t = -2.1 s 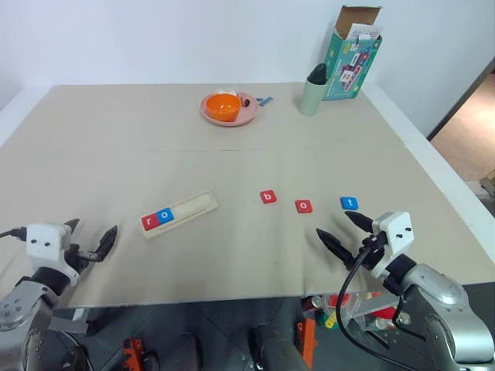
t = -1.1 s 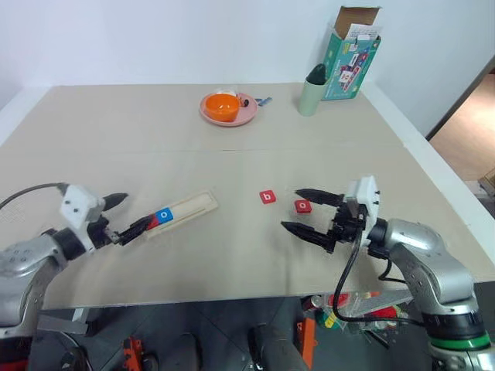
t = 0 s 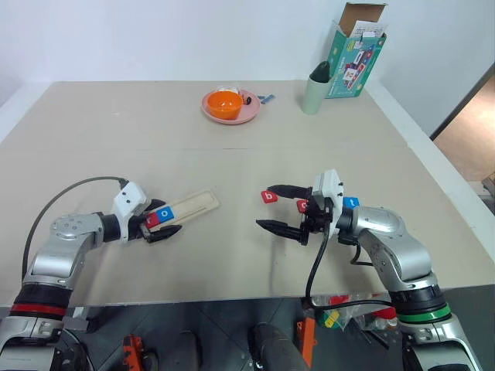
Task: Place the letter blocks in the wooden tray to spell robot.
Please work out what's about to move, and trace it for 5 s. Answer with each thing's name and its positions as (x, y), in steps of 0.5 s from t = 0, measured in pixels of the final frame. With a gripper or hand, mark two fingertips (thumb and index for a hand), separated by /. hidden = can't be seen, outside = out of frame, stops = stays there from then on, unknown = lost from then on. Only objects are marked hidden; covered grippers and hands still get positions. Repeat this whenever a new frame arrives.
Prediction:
wooden tray: (179, 213) (179, 212) (194, 214) (220, 217) (235, 220) stops
red letter r block: (151, 220) (152, 220) (167, 219) (192, 216) (207, 215) (206, 219) stops
blue letter o block: (165, 214) (166, 214) (182, 214) (208, 214) (223, 216) stops
left gripper: (166, 203)/(183, 226) (166, 203)/(180, 225) (183, 203)/(192, 227) (211, 204)/(215, 230) (225, 204)/(226, 232) (213, 199)/(216, 230) (209, 191)/(223, 224) (209, 206)/(228, 237) (210, 203)/(230, 234) (213, 203)/(233, 233) (213, 201)/(233, 232)
right gripper: (267, 188)/(255, 221) (268, 193)/(257, 225) (270, 193)/(259, 225) (273, 190)/(260, 222) (275, 188)/(263, 219) (281, 181)/(265, 207) (286, 174)/(264, 190) (278, 185)/(258, 188) (269, 186)/(254, 193) (266, 186)/(258, 196) (271, 192)/(267, 201)

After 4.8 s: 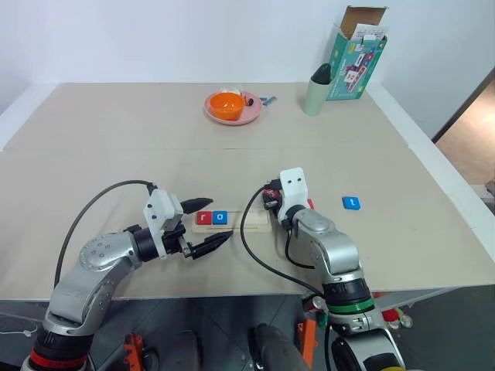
red letter b block: (270, 194) (283, 207) (291, 220) (284, 227) (284, 227) (284, 227) (277, 224) (259, 217) (243, 215) (234, 217) (231, 215)
left gripper: (213, 200)/(234, 231) (213, 201)/(232, 232) (213, 202)/(231, 234) (218, 209)/(234, 243) (225, 216)/(236, 255) (222, 222)/(234, 262) (217, 225)/(229, 264) (204, 224)/(218, 259) (194, 220)/(211, 253) (194, 215)/(212, 248) (195, 215)/(213, 247)
right gripper: (265, 186)/(262, 196) (281, 201)/(275, 208) (292, 216)/(282, 222) (289, 219)/(273, 226) (302, 196)/(292, 228) (284, 207)/(283, 239) (269, 212)/(271, 242) (253, 207)/(254, 229) (237, 207)/(237, 224) (229, 209)/(229, 225) (227, 207)/(226, 222)

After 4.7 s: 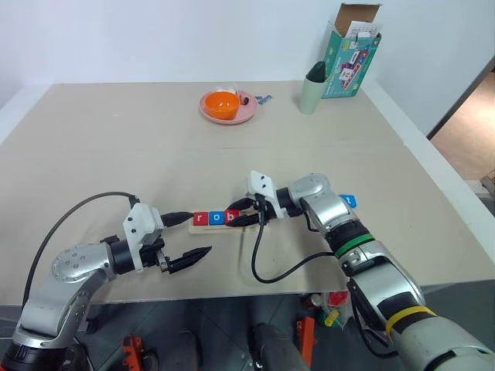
red letter o block: hidden hidden (303, 205) hidden hidden hidden (307, 206) (302, 204) (301, 204) (301, 207) (301, 216)
left gripper: (194, 214)/(212, 247) (196, 215)/(214, 248) (198, 216)/(215, 249) (199, 216)/(216, 249) (198, 216)/(216, 249) (201, 217)/(218, 250) (209, 222)/(223, 259) (219, 216)/(227, 255) (223, 213)/(232, 252) stops
right gripper: (227, 209)/(226, 224) (227, 206)/(226, 221) (227, 204)/(226, 219) (228, 206)/(227, 221) (225, 209)/(223, 224) (227, 202)/(224, 219) (243, 167)/(231, 191) (308, 173)/(278, 183) (300, 194)/(286, 197) (296, 204)/(285, 207) (297, 211)/(288, 214)

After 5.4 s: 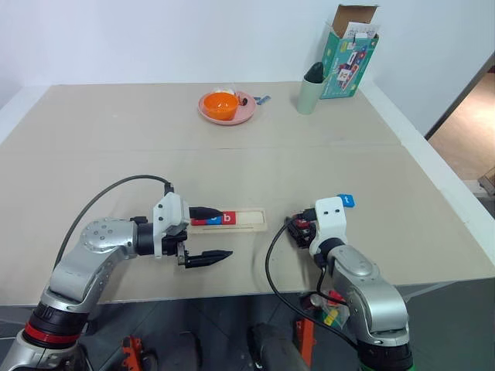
red letter o block: (301, 221) (301, 220) (302, 220) (293, 218) (264, 213) (245, 210) (244, 213) (245, 216) stops
left gripper: (224, 213)/(234, 252) (227, 216)/(235, 255) (227, 219)/(235, 258) (221, 219)/(230, 257) (208, 215)/(219, 252) (201, 212)/(213, 248) (201, 211)/(213, 247) (202, 210)/(214, 246) (202, 211)/(215, 246) (204, 212)/(217, 247) (214, 215)/(225, 252)
right gripper: (296, 216)/(286, 219) (305, 205)/(298, 232) (295, 205)/(295, 229) (281, 213)/(281, 227) (252, 206)/(252, 221) (233, 203)/(234, 218) (233, 207)/(234, 221) (233, 209)/(234, 223) (231, 210)/(231, 224) (236, 206)/(234, 221) (266, 191)/(254, 207)
human hand: outside (15, 259)/(29, 251) (15, 271)/(43, 239) (27, 269)/(54, 237) outside outside outside outside outside outside outside

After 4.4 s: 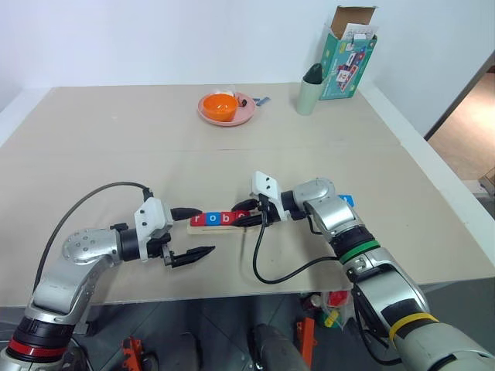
blue letter t block: (346, 201) hidden hidden hidden (346, 201) (346, 202) (331, 207) (300, 213) (295, 214) stops
left gripper: (203, 212)/(216, 247) (212, 214)/(223, 251) (221, 217)/(231, 255) (231, 220)/(239, 259) (242, 208)/(251, 248) (240, 210)/(249, 250) (239, 211)/(248, 250) (237, 210)/(246, 249) (235, 210)/(244, 250) (233, 210)/(242, 249) (230, 210)/(240, 249)
right gripper: (230, 209)/(230, 224) (260, 194)/(250, 210) (289, 178)/(270, 195) (330, 161)/(300, 175) (357, 189)/(334, 193) (350, 189)/(332, 199) (330, 198)/(322, 206) (296, 204)/(291, 214) (295, 201)/(277, 208) (293, 204)/(283, 214) (292, 207)/(288, 220)
human hand: outside outside outside outside (1, 269)/(9, 292) (17, 271)/(22, 299) outside outside outside outside outside

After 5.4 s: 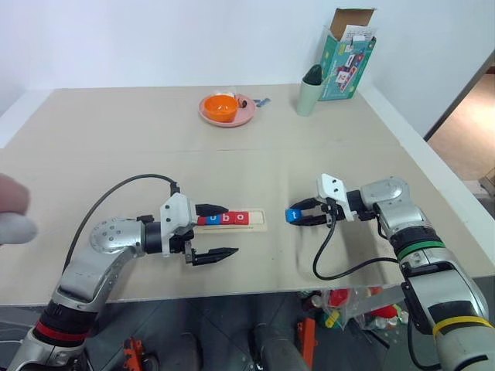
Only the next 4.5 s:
blue letter t block: (293, 215) (275, 216) (259, 217) (255, 217) stops
left gripper: (229, 210)/(239, 249) (219, 208)/(230, 245) (210, 207)/(222, 241) (210, 207)/(222, 241) (211, 206)/(224, 241) (211, 206)/(225, 240) (212, 206)/(225, 240) (192, 199)/(210, 227) (167, 190)/(191, 210) (152, 182)/(180, 199)
right gripper: (289, 208)/(290, 223) (271, 209)/(272, 224) (256, 209)/(256, 225) (251, 209)/(251, 225) (249, 209)/(249, 225) (248, 208)/(248, 228) (246, 206)/(247, 233) (268, 196)/(264, 218) (296, 187)/(287, 200) (316, 182)/(299, 192)

